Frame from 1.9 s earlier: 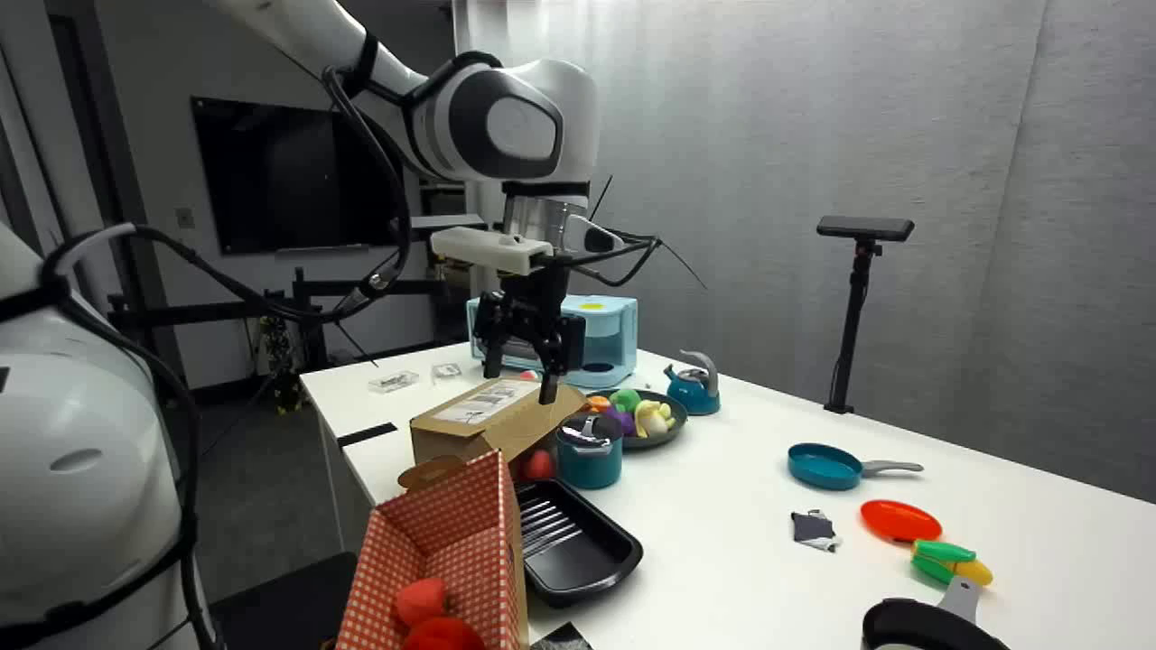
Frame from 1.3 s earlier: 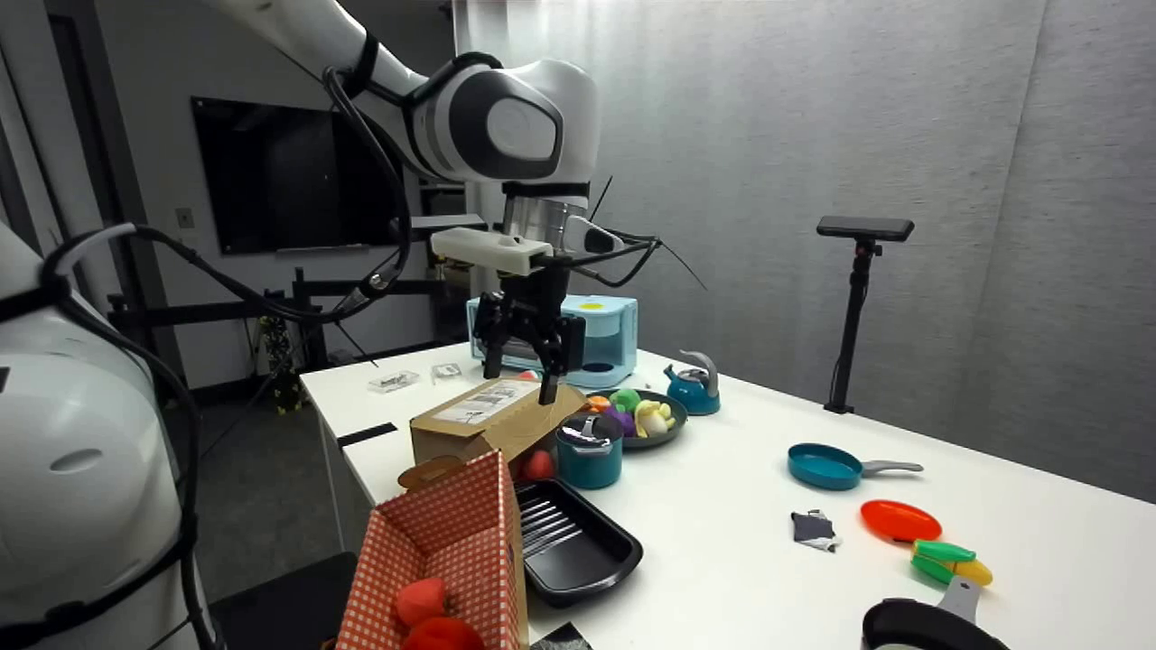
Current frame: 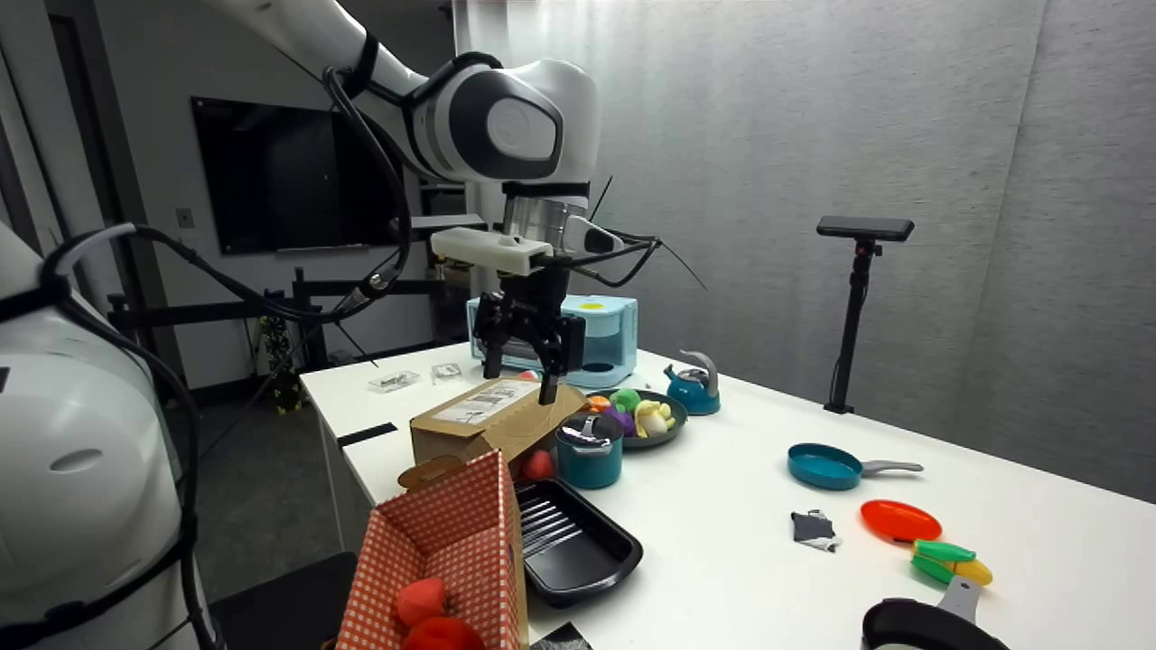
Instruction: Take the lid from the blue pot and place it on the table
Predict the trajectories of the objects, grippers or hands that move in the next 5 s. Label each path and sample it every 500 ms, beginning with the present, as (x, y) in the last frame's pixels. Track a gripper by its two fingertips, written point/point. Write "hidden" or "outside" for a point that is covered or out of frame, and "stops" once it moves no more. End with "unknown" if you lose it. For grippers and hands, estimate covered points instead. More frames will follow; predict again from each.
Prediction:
gripper: (546, 402)/(495, 379) (546, 402)/(495, 379) (546, 402)/(495, 379) (546, 402)/(495, 379) (545, 403)/(494, 380) (548, 411)/(497, 388) (559, 427)/(505, 407) (572, 426)/(516, 410) (595, 432)/(539, 420) (623, 438)/(567, 428) (635, 439)/(580, 430)

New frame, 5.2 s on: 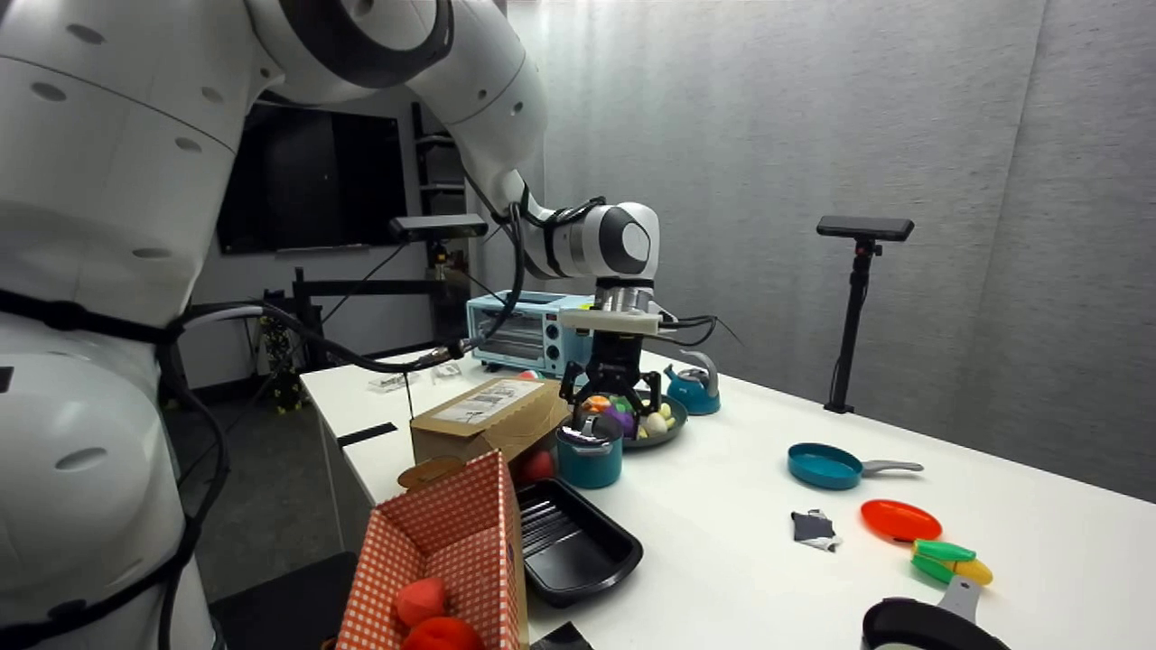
gripper: (633, 440)/(579, 431) (609, 454)/(557, 446) (614, 449)/(562, 442) (614, 436)/(563, 432) (610, 429)/(558, 426) (607, 413)/(557, 413) (618, 407)/(569, 409) (623, 420)/(575, 421) (617, 429)/(580, 430) (597, 438)/(588, 438) (596, 437)/(588, 437)

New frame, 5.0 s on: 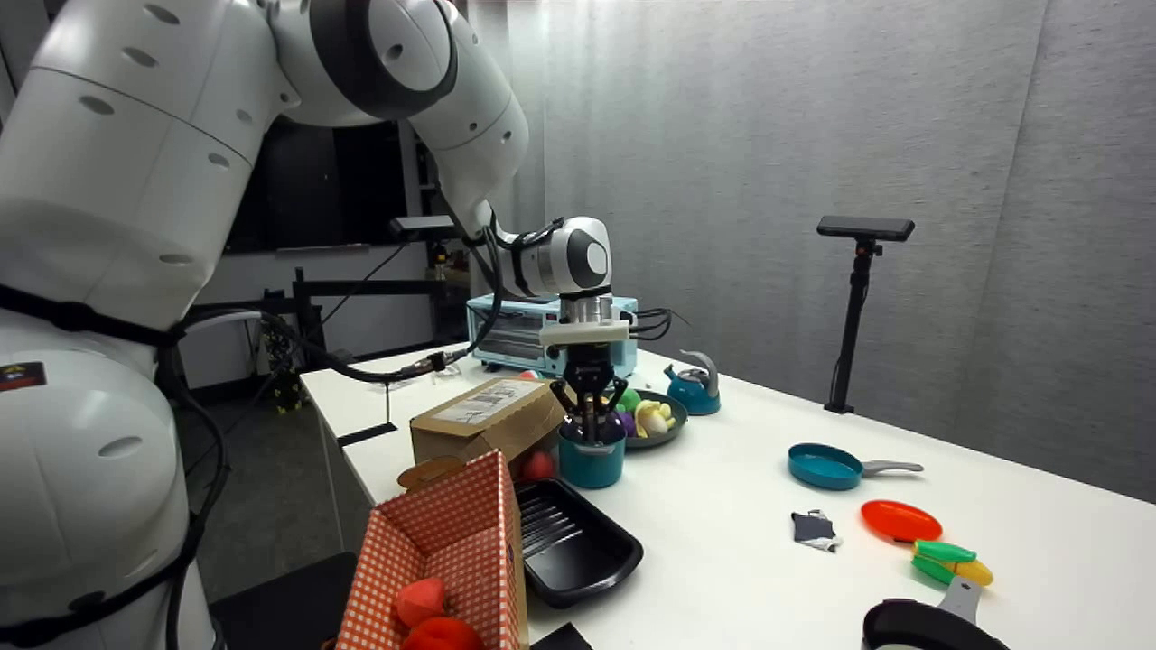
transparent pot lid: (592, 430) (596, 418) (607, 395) (628, 390) (659, 402) (690, 412) (714, 420) (727, 426) (713, 535) (693, 643) (686, 648)
gripper: (596, 437)/(588, 437) (599, 419)/(591, 420) (608, 396)/(600, 396) (627, 390)/(618, 391) (658, 406)/(649, 406) (687, 412)/(676, 412) (710, 425)/(699, 425) (723, 427)/(712, 428) (720, 438)/(689, 440) (722, 432)/(657, 437) (714, 433)/(649, 437)

